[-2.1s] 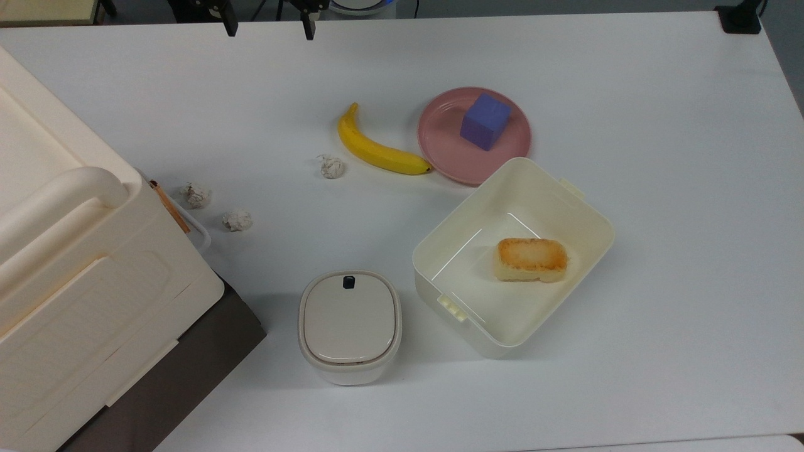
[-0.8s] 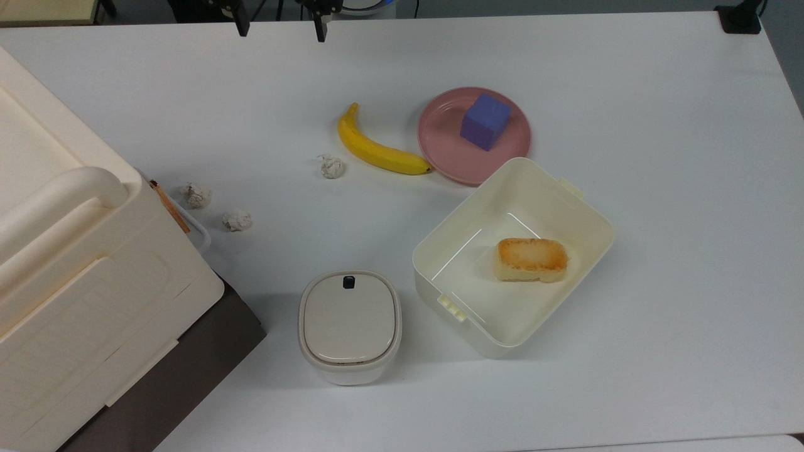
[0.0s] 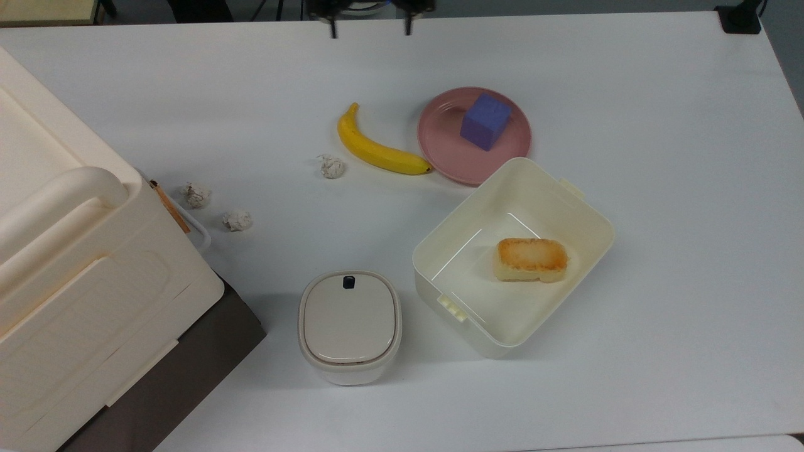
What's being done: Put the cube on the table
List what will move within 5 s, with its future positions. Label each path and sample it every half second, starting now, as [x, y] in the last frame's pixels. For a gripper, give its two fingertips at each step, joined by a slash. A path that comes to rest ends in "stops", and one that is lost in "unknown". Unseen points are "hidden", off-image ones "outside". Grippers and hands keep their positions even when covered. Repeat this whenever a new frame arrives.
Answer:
black robot gripper: [334, 38]/[408, 34] [416, 63]/[481, 55] [451, 63]/[511, 52] [471, 92]/[523, 88] [459, 113]/[507, 113] [465, 110]/[512, 110] [460, 110]/[507, 112] [462, 108]/[511, 112] [466, 104]/[516, 118] [463, 101]/[510, 127] [457, 103]/[495, 128]

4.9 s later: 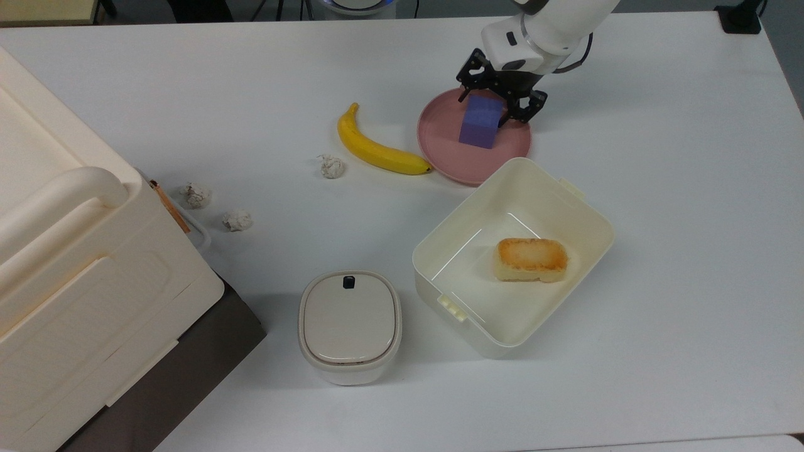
purple cube: [481, 122] [464, 132] [444, 168] [443, 172] [444, 169] [466, 156] [471, 153] [471, 153] [470, 154] [465, 157] [415, 168]
pink plate: [475, 136] [467, 139] [464, 141] stops
black robot gripper: [459, 100]/[499, 127] [454, 111]/[485, 130] [447, 133]/[458, 141] [434, 137]/[449, 148] [429, 124]/[468, 155] [435, 124]/[482, 160] [440, 127]/[487, 163] [449, 130]/[494, 164] [457, 133]/[492, 163] [458, 137]/[484, 163] [410, 147]/[433, 175]

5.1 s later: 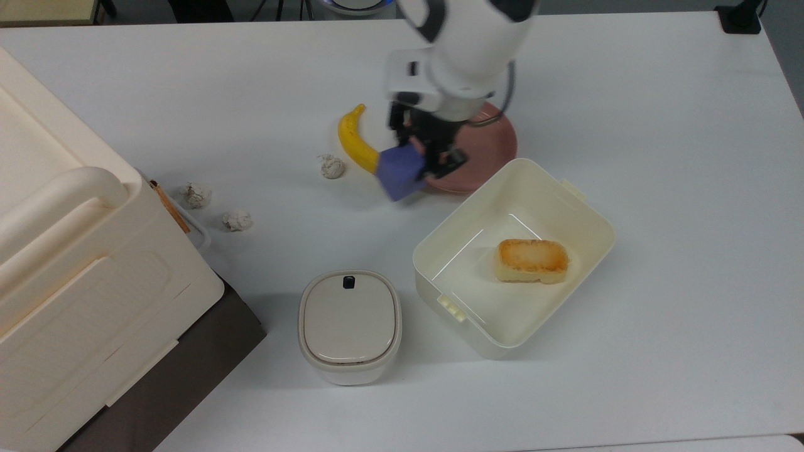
purple cube: [402, 171] [332, 196] [352, 212] stops
black robot gripper: [397, 149]/[420, 178] [322, 155]/[350, 199] [310, 132]/[350, 178] [271, 86]/[327, 122] [221, 28]/[288, 54] [195, 0]/[260, 23] [182, 0]/[247, 22] [237, 22]/[306, 45] [254, 35]/[329, 51] [256, 36]/[332, 51] [256, 29]/[330, 44]

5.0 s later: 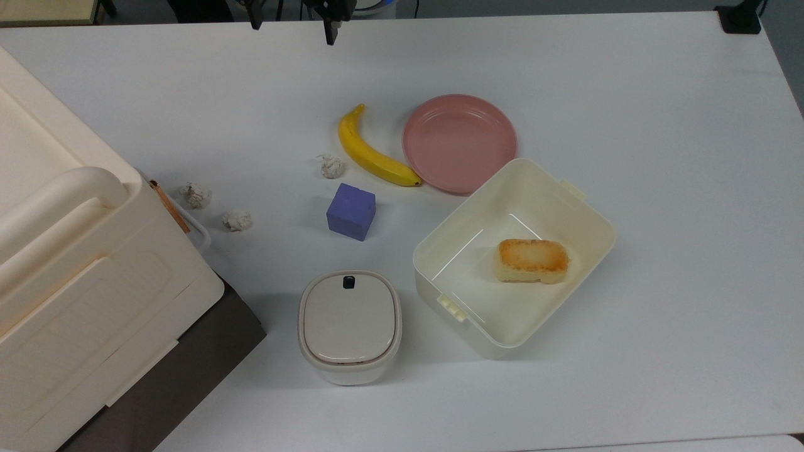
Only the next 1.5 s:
black robot gripper: [256, 29]/[330, 44] outside outside [253, 51]/[328, 67]

